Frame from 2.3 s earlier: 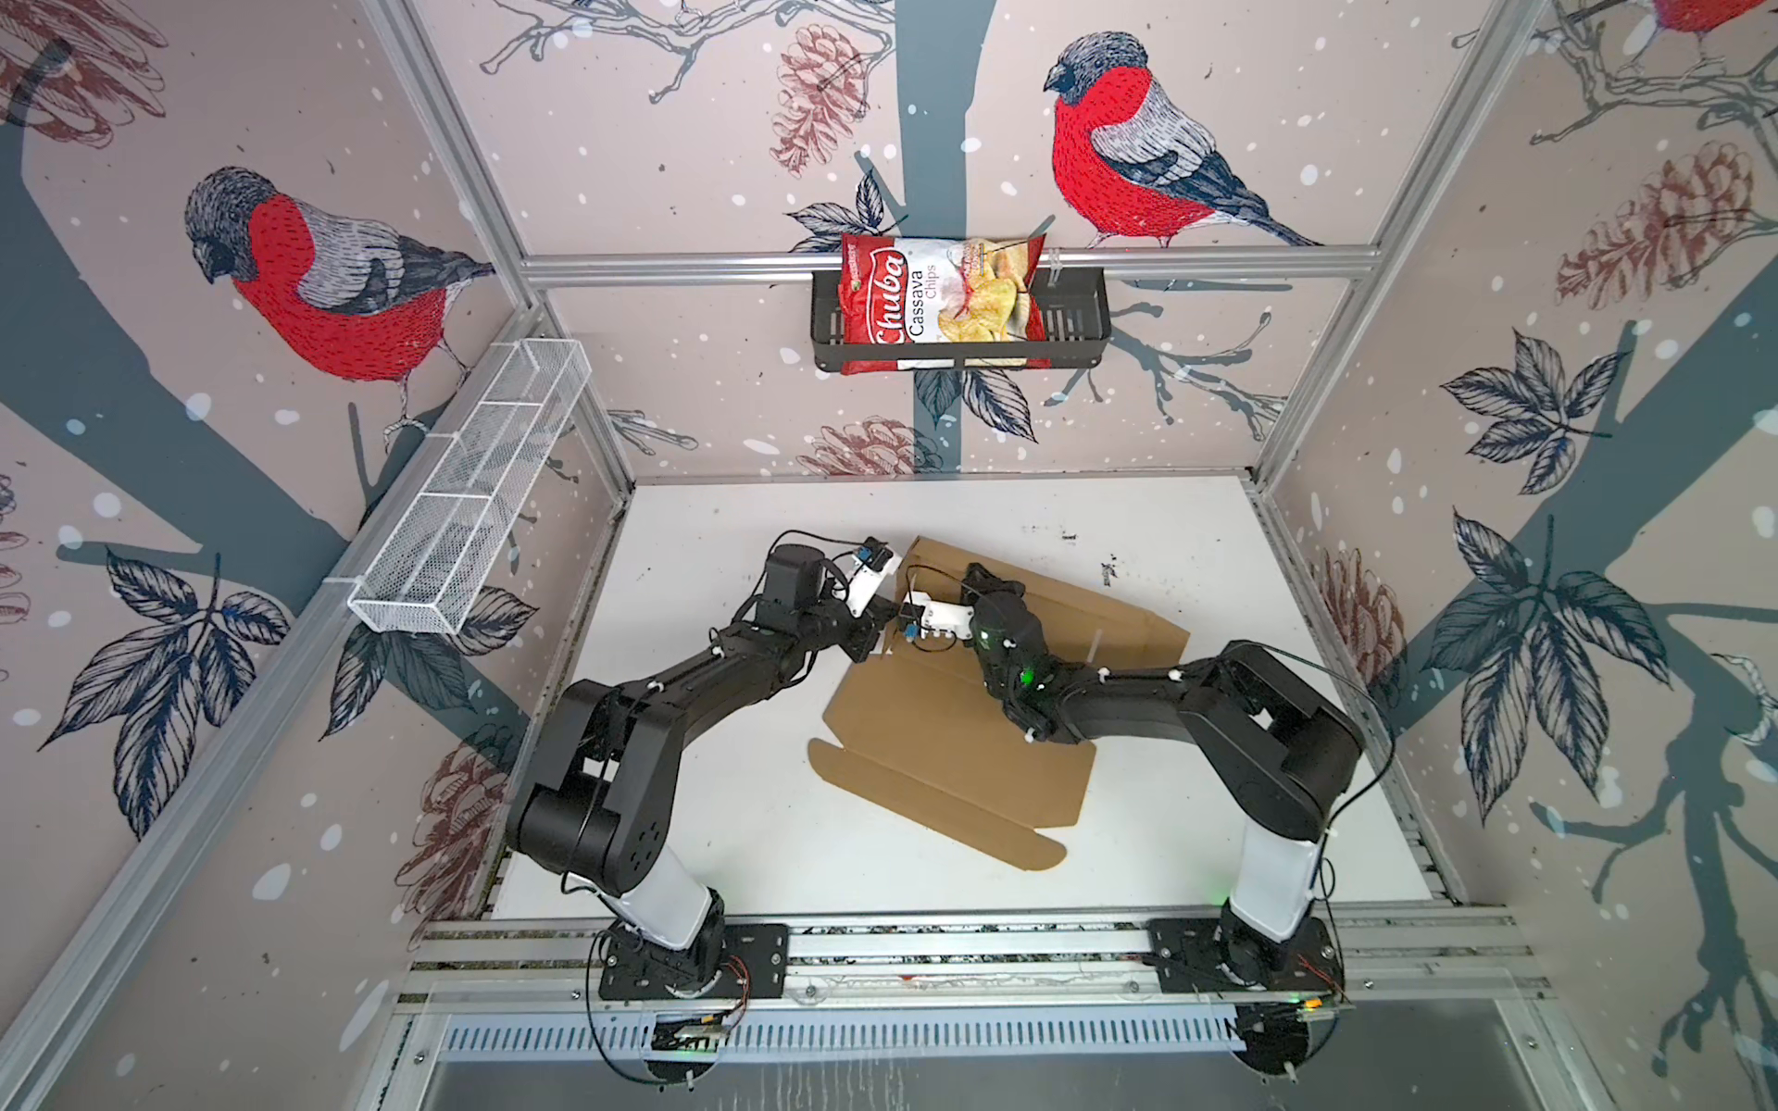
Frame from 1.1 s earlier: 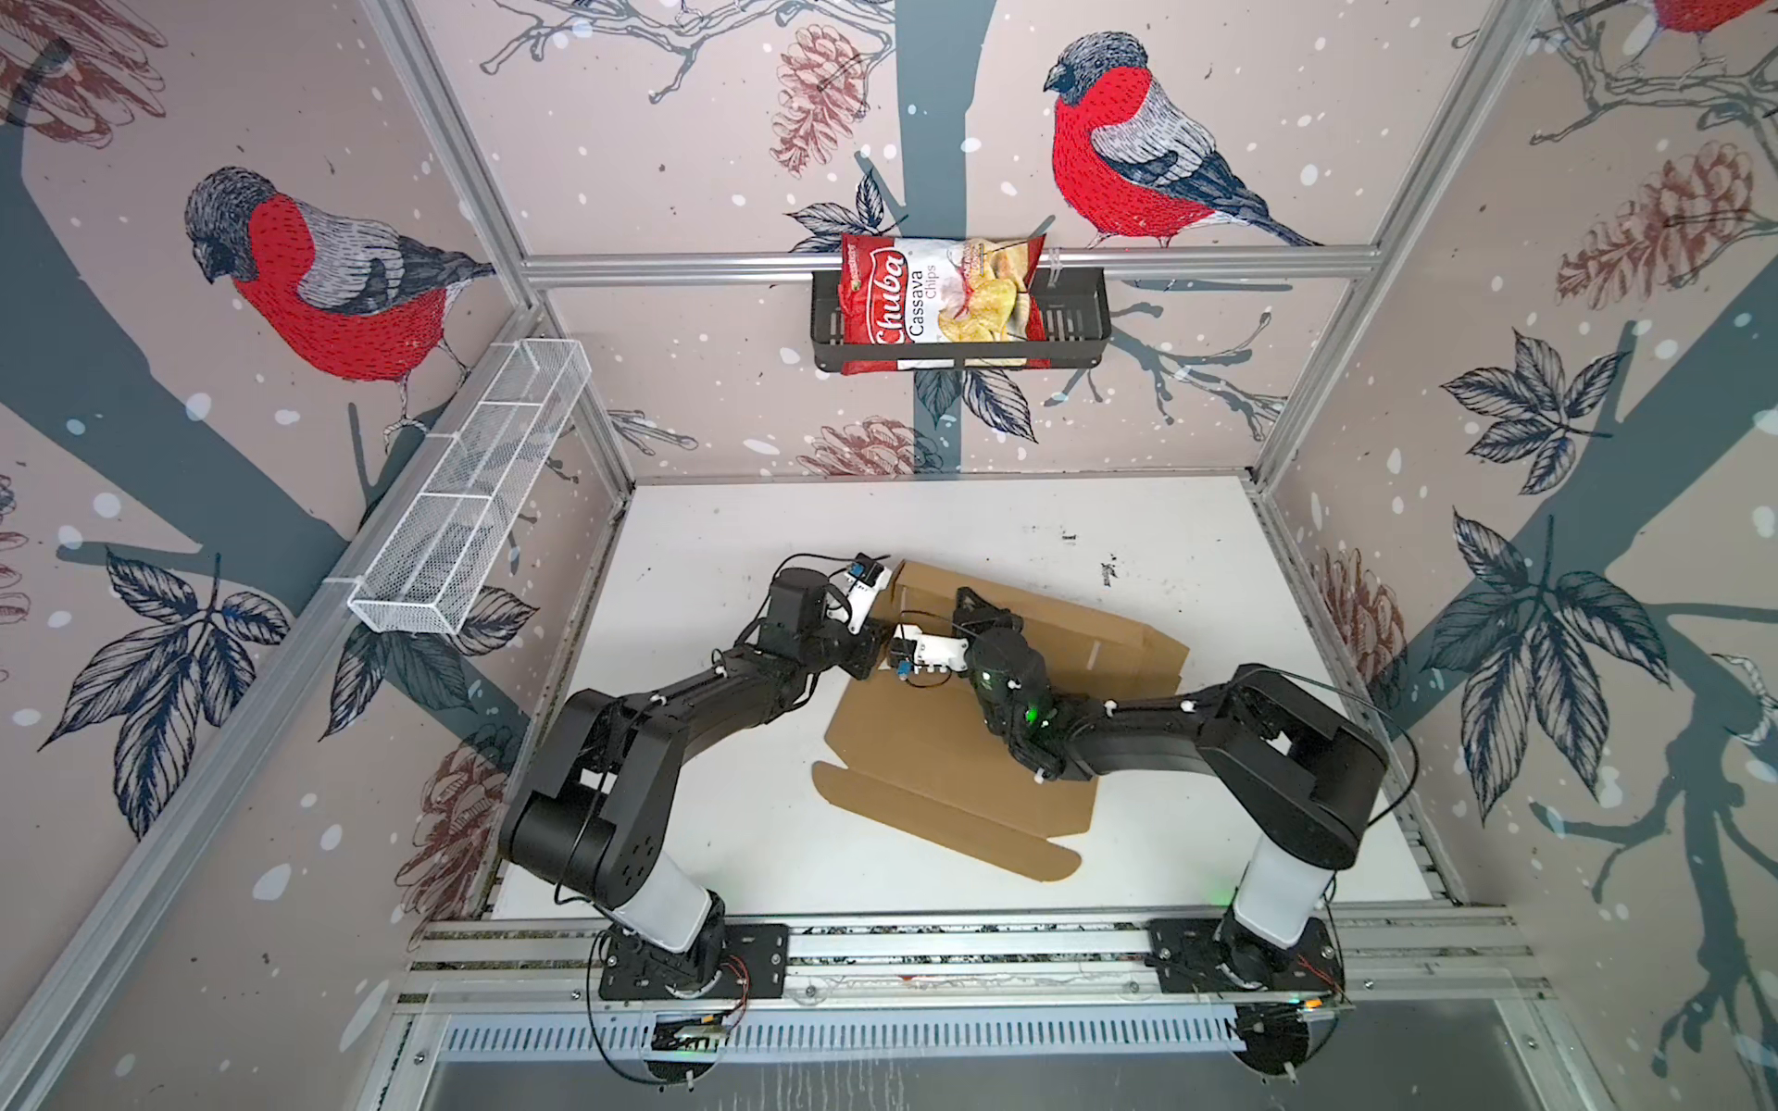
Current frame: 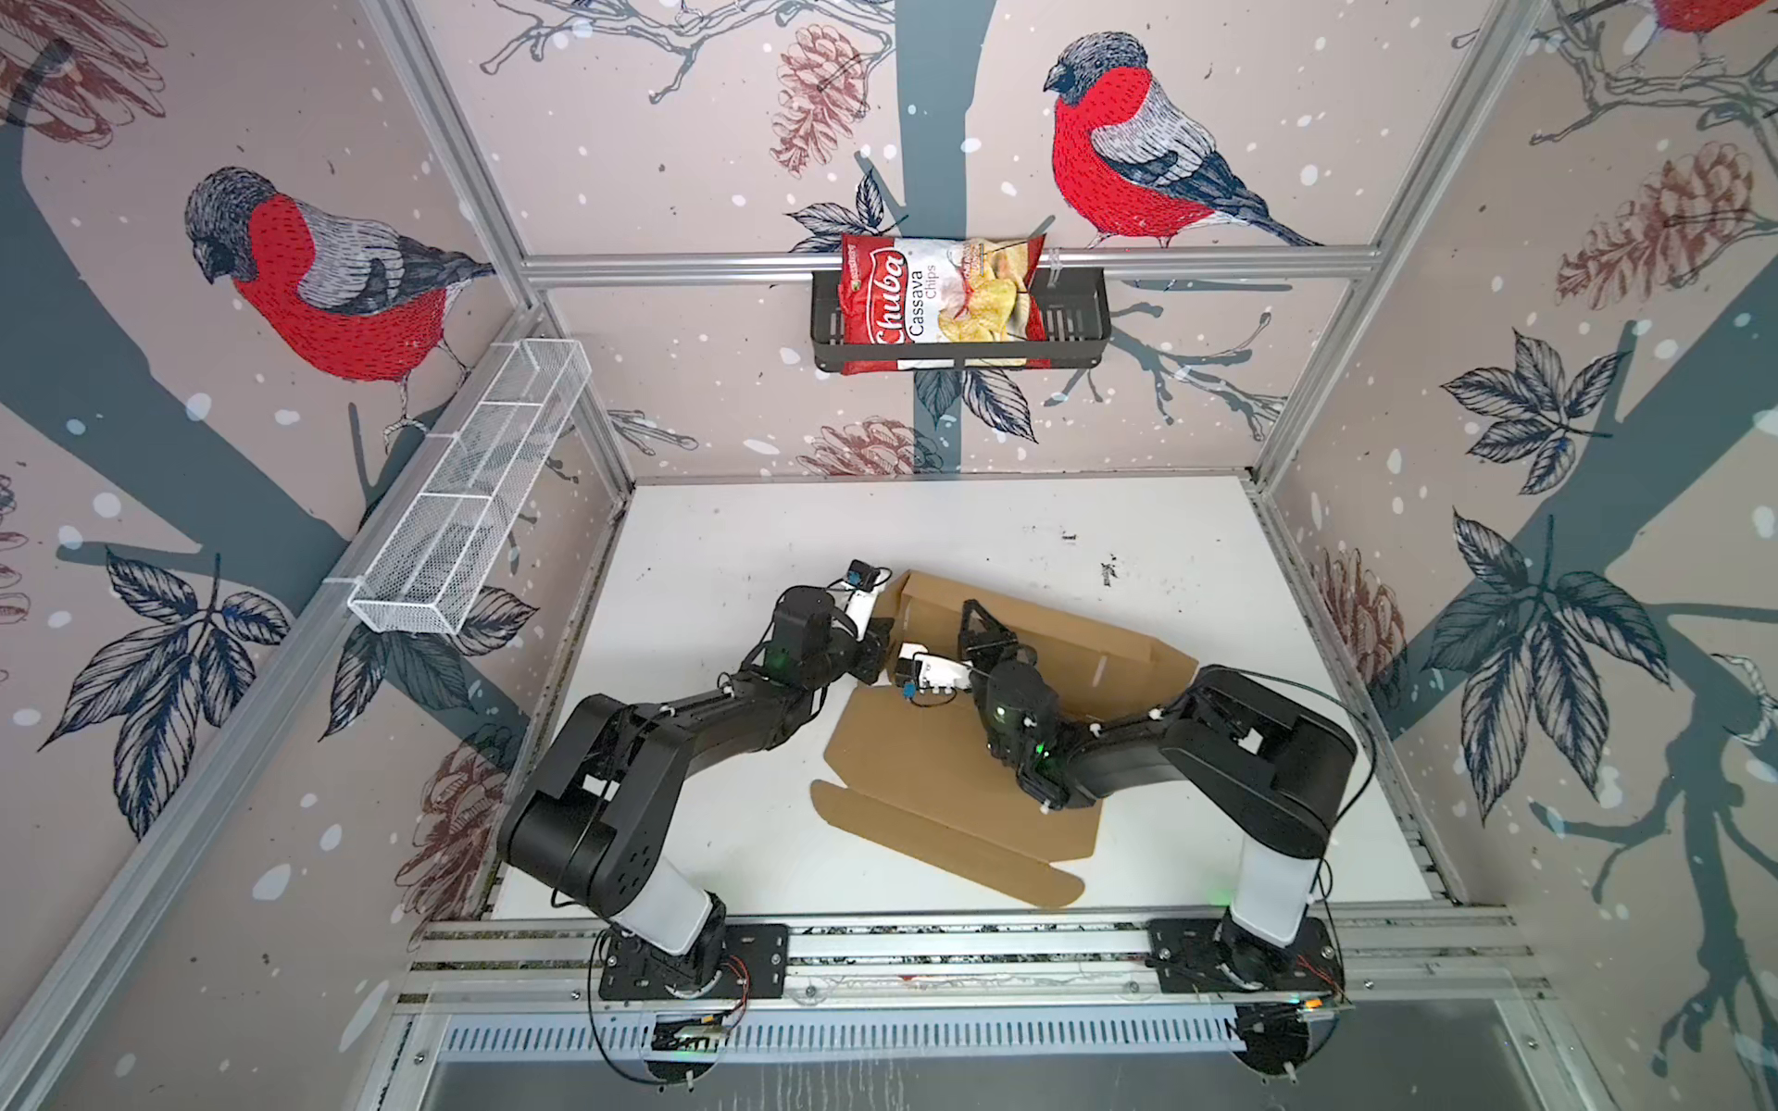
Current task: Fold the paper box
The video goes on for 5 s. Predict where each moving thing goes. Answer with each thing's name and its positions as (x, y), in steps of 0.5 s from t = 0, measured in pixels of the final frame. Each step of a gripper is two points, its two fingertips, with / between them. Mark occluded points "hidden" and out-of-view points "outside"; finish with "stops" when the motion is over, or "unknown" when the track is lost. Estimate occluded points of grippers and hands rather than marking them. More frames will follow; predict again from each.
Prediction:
robot's left gripper: (891, 622)/(893, 623) (889, 629)/(900, 635) (870, 612)/(897, 632) (811, 558)/(840, 576) (808, 566)/(836, 577) (831, 611)/(860, 633) (825, 606)/(850, 628) (812, 576)/(839, 593) (862, 591)/(881, 611) (880, 608)/(898, 636) (886, 621)/(910, 656)

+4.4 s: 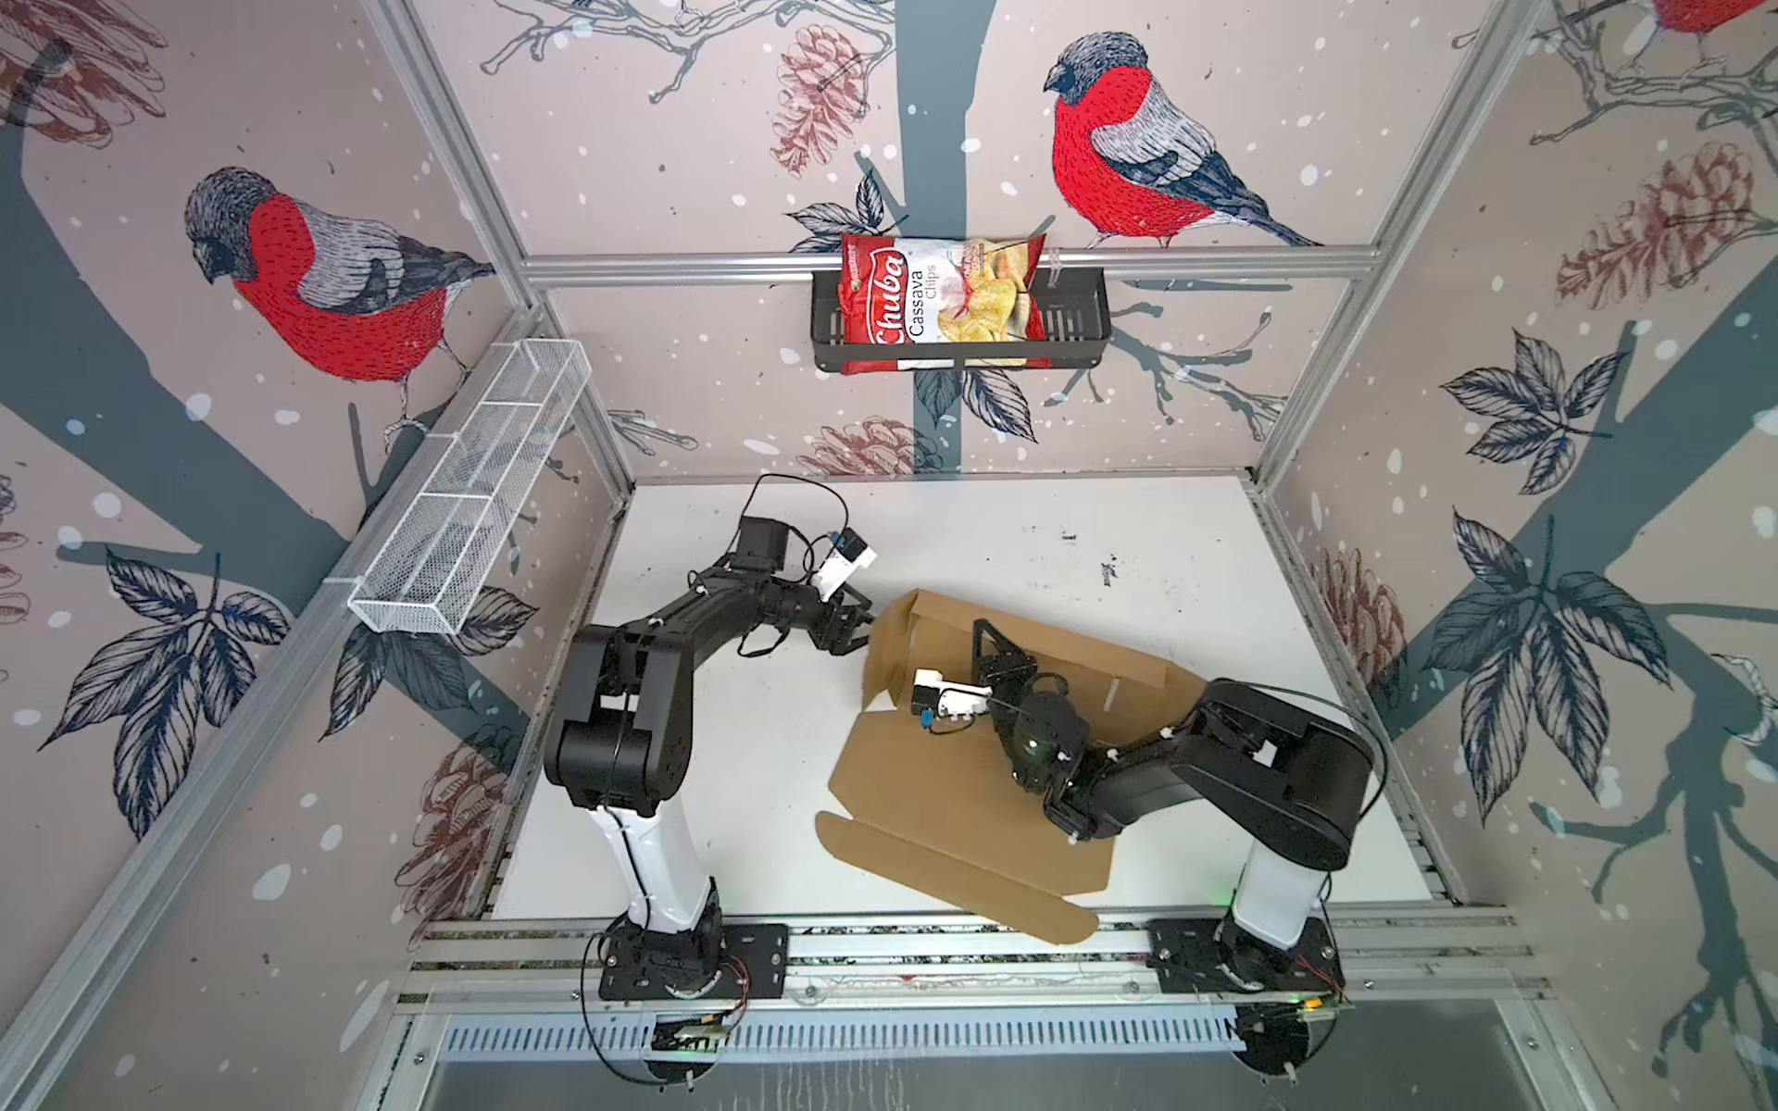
brown cardboard box blank: (1003, 758) (1005, 754) (1006, 749) (1006, 744) (1002, 741) (995, 739) (992, 742) (989, 730) (975, 714) (959, 714) (953, 714)
robot's left gripper: (872, 605)/(891, 631) (879, 616)/(905, 652) (891, 621)/(917, 652) (903, 624)/(928, 649) (905, 629)/(923, 643) (906, 624)/(911, 627) (906, 622)/(910, 625) (897, 612)/(901, 613) (863, 606)/(867, 607) (843, 625)/(847, 625) (838, 631)/(842, 632)
robot's right gripper: (980, 623)/(980, 622) (981, 621)/(981, 620) (981, 620)/(981, 619) (981, 619)/(981, 618) (977, 615)/(977, 614) (974, 611)/(974, 609) (974, 613)/(974, 611) (972, 604)/(982, 586) (999, 554)/(1041, 522) (1100, 535)/(1136, 551) (1035, 573)/(1074, 589)

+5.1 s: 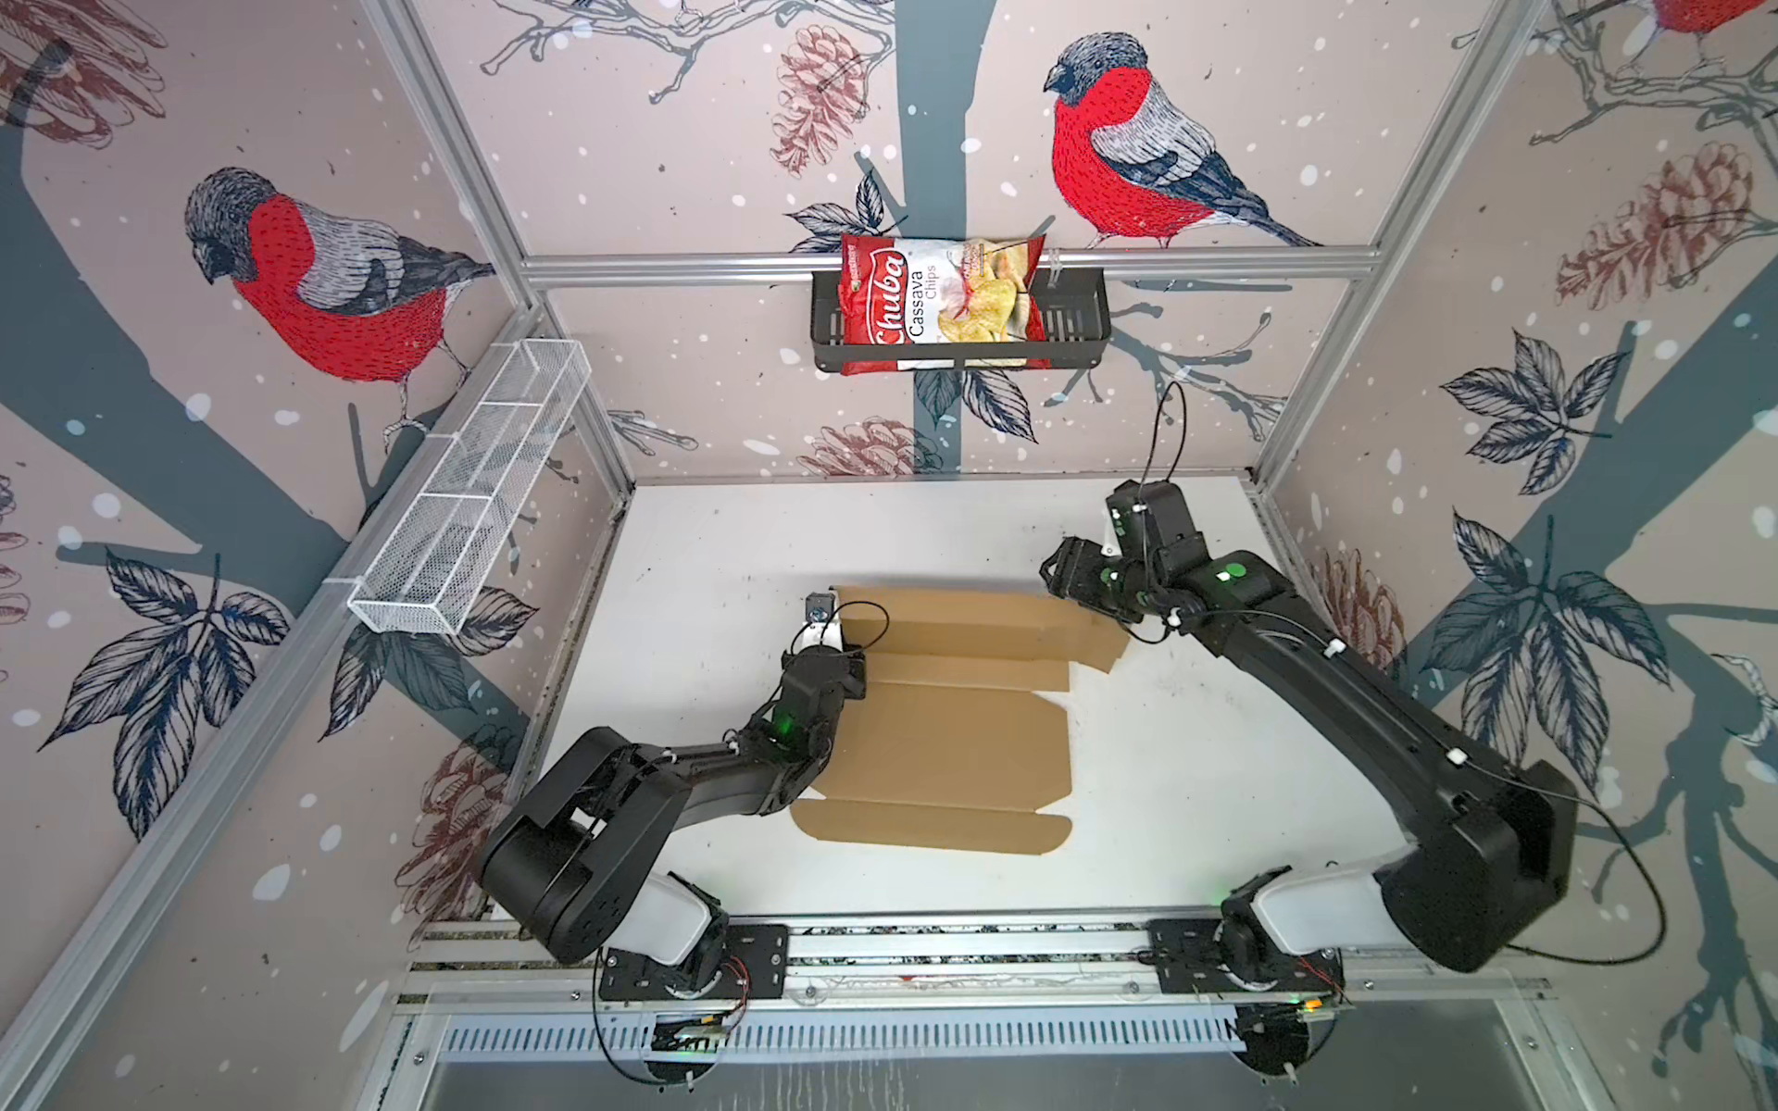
robot's right gripper: (1042, 568)/(1082, 584) (1039, 575)/(1085, 590) (1021, 584)/(1063, 598) (1009, 595)/(1047, 608) (1009, 597)/(1026, 604) (1013, 588)/(1041, 602) (1046, 589)/(1077, 601) (1021, 589)/(1051, 602) (1022, 577)/(1054, 591) (1015, 577)/(1055, 591) (1004, 588)/(1027, 598)

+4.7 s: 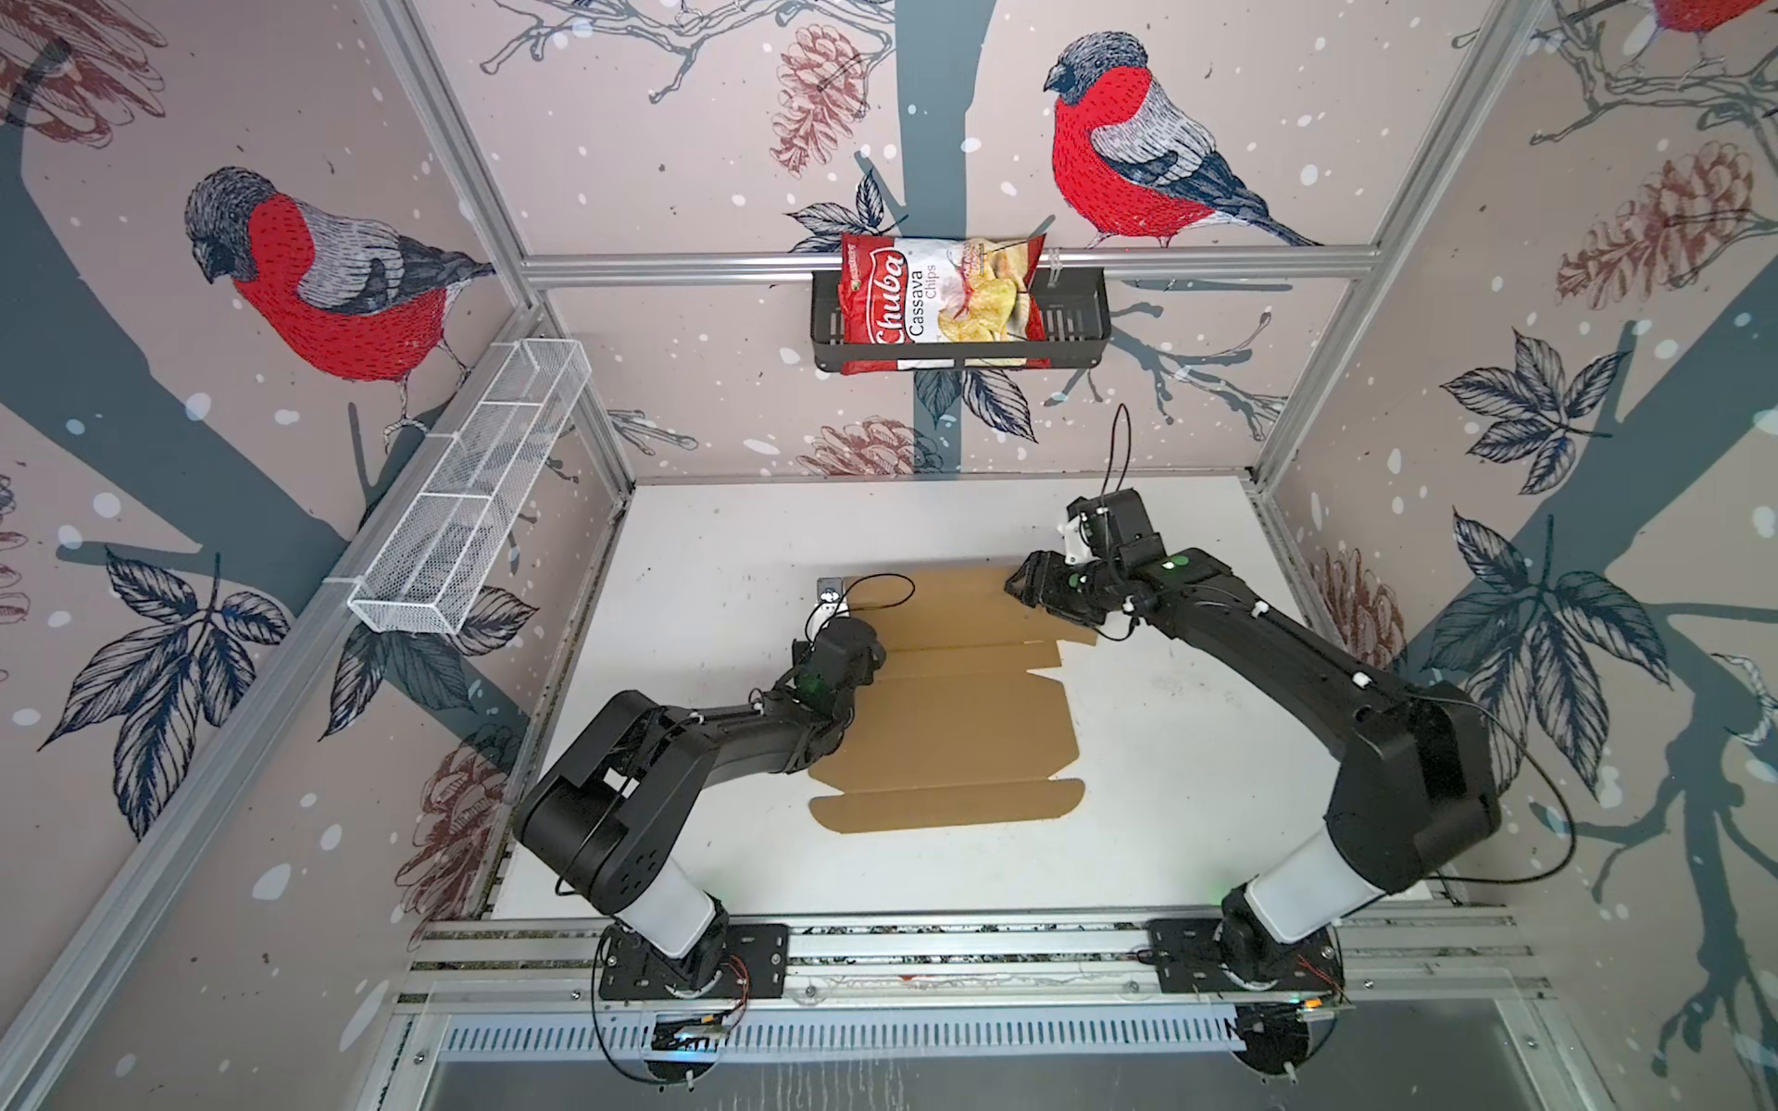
brown cardboard box blank: (950, 692) (952, 687) (954, 682) (956, 678) (956, 675) (958, 670) (959, 666) stops
robot's right gripper: (1006, 587)/(1040, 600) (1004, 585)/(1026, 595) (1031, 572)/(1068, 587) (1061, 666)/(1085, 682) (1050, 650)/(1077, 669) (1038, 637)/(1064, 653) (1031, 626)/(1057, 637) (1012, 629)/(1038, 637) (997, 636)/(1026, 641) (1009, 639)/(1041, 643) (1094, 560)/(1134, 569)

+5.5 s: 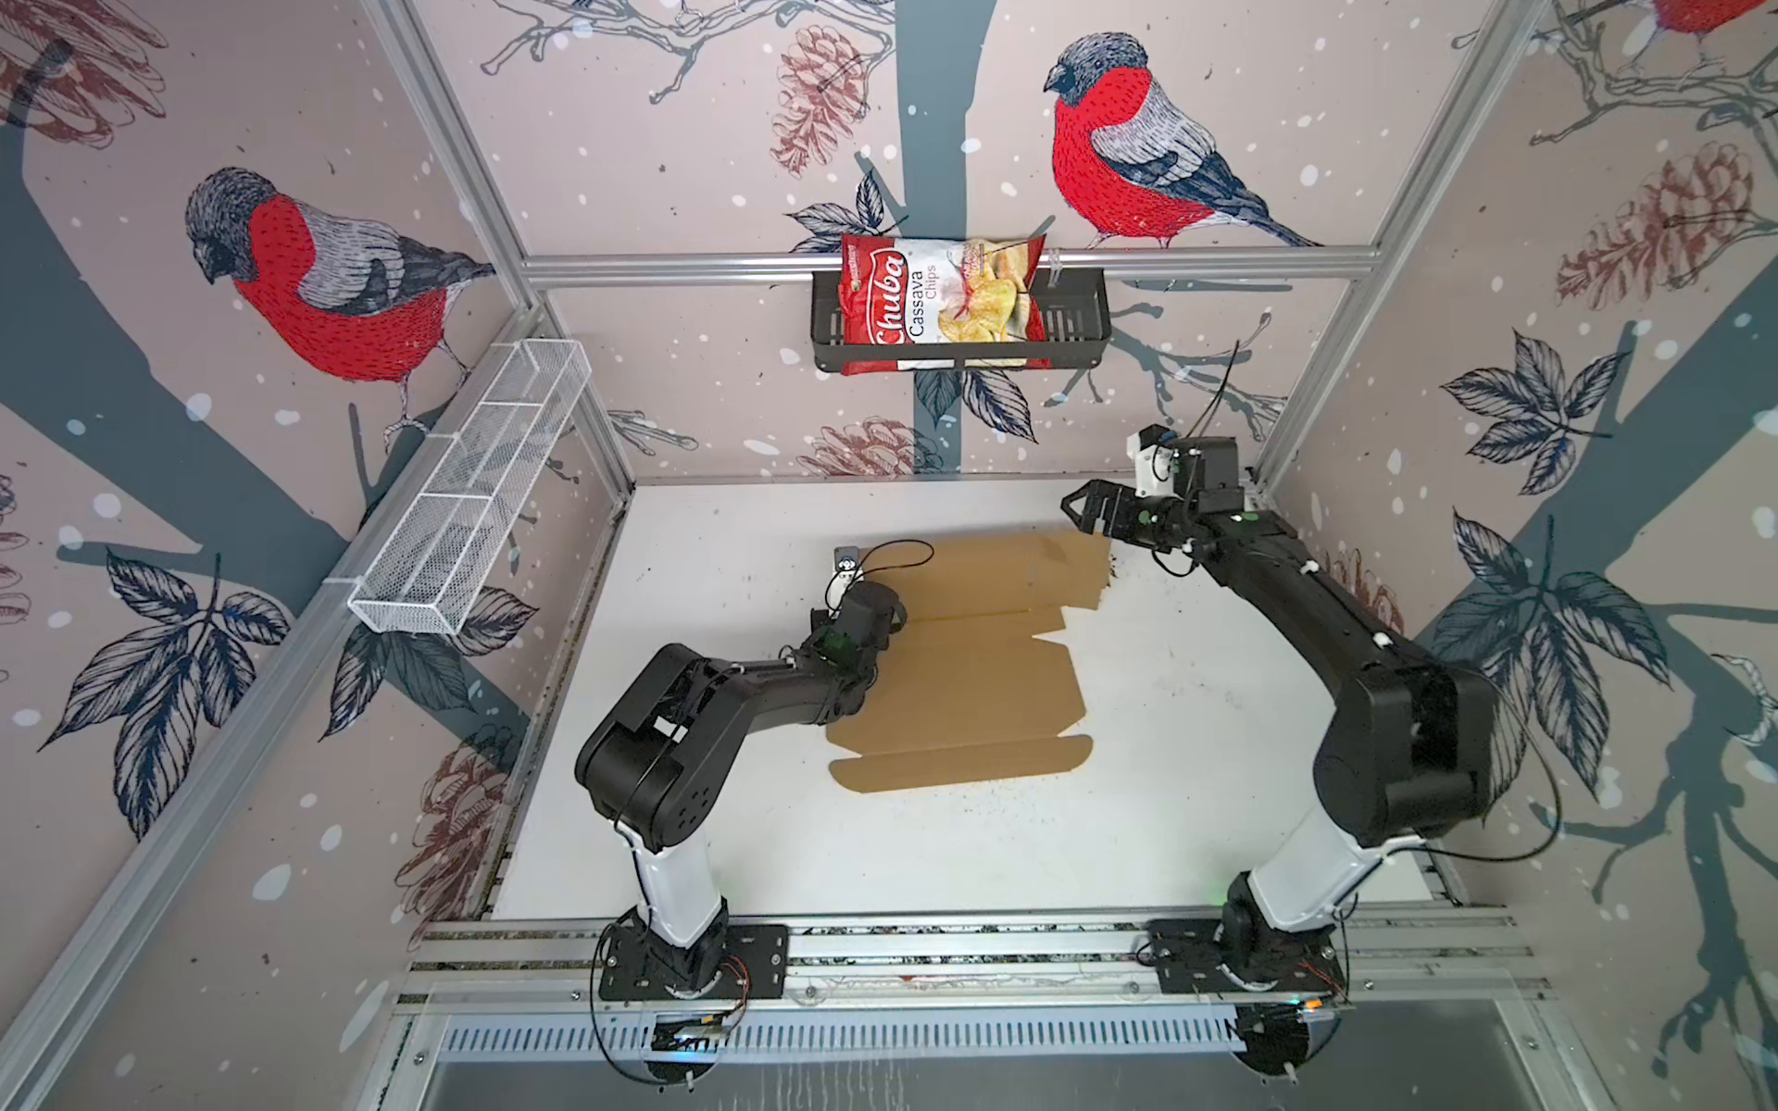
brown cardboard box blank: (961, 655) (957, 667) (952, 679) (943, 693) (941, 702) (940, 709) (941, 707) (944, 694) stops
robot's right gripper: (1062, 502)/(1112, 515) (1031, 530)/(1073, 537) (1029, 565)/(1070, 568) (1026, 591)/(1066, 590) (1024, 593)/(1063, 598) (1020, 599)/(1056, 604) (1031, 607)/(1078, 611) (1014, 595)/(1064, 599) (1002, 594)/(1035, 602) (1014, 573)/(1052, 584) (997, 576)/(1036, 585)

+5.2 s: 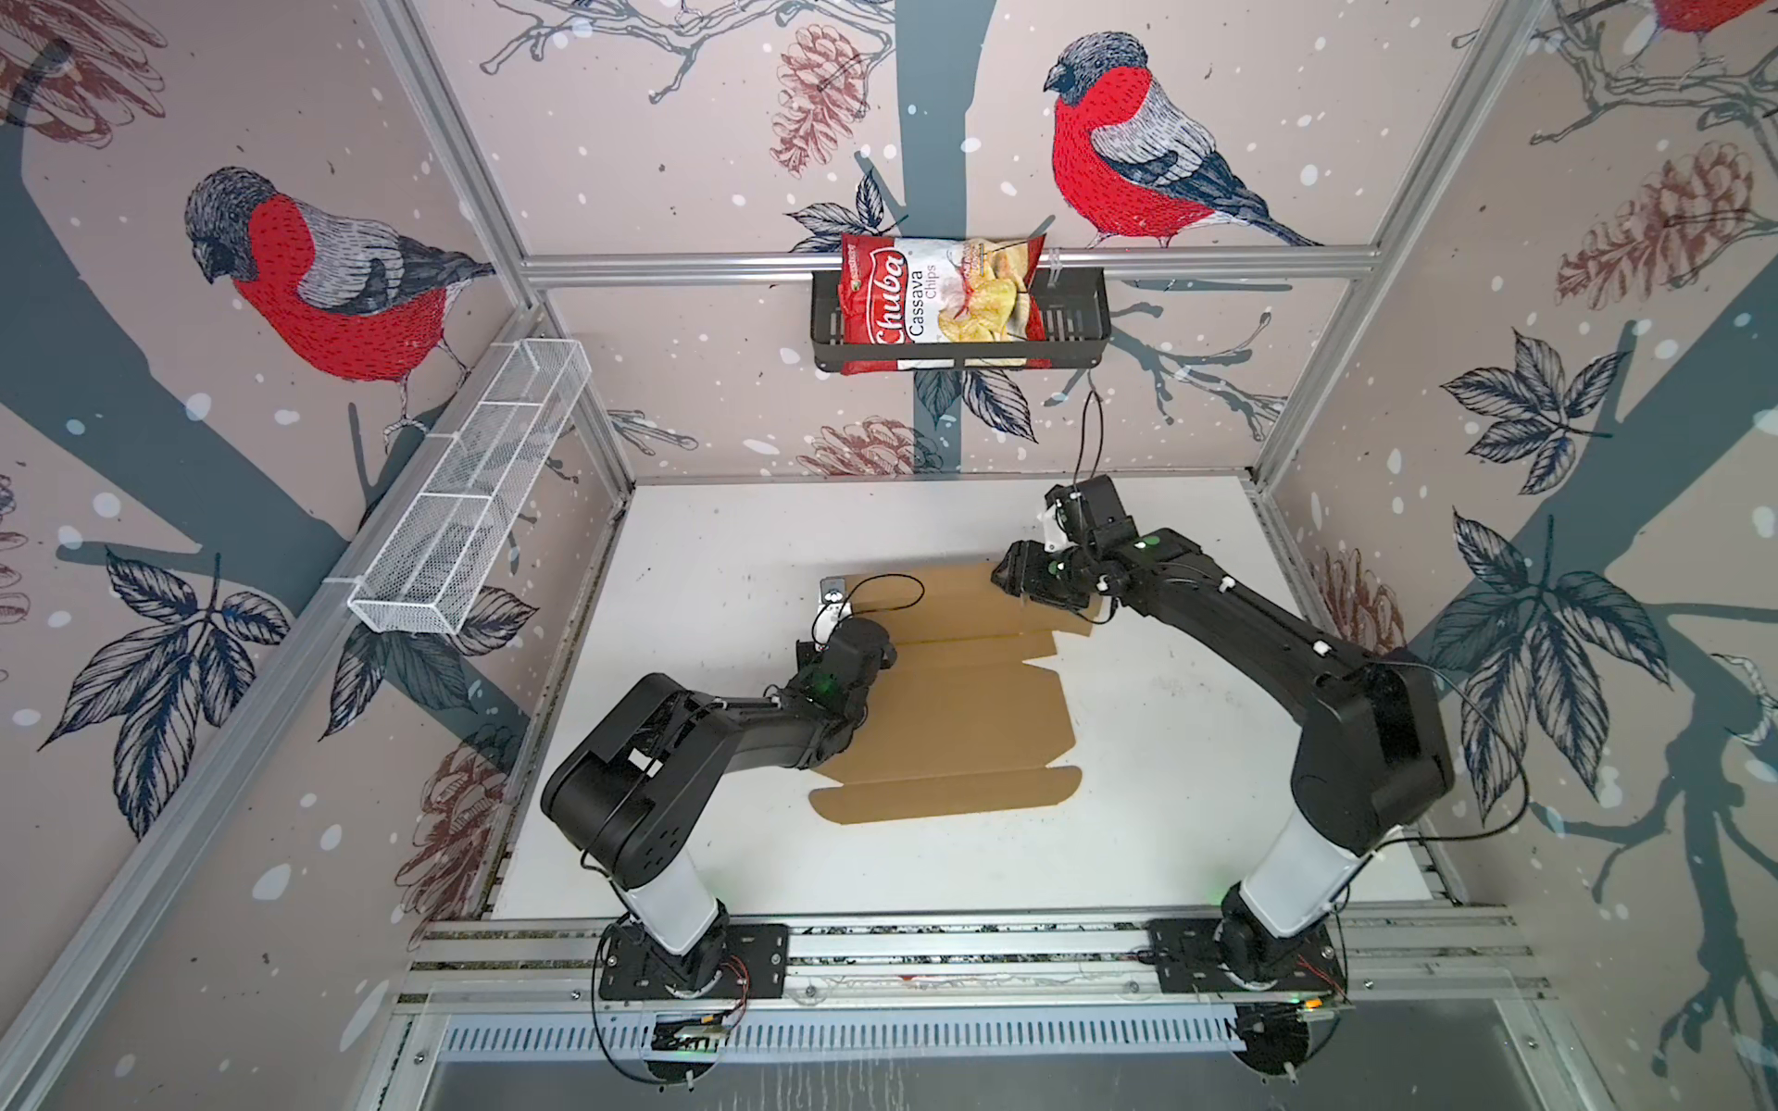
robot's right gripper: (993, 577)/(1027, 587) (994, 572)/(1029, 581) (1015, 544)/(1074, 546) (1001, 567)/(1056, 561) (1018, 591)/(1072, 585) (1086, 582)/(1137, 566) (1073, 590)/(1106, 570) (1073, 599)/(1077, 596) (1070, 614)/(1071, 612) (1067, 618)/(1082, 609) (1011, 559)/(1049, 540)

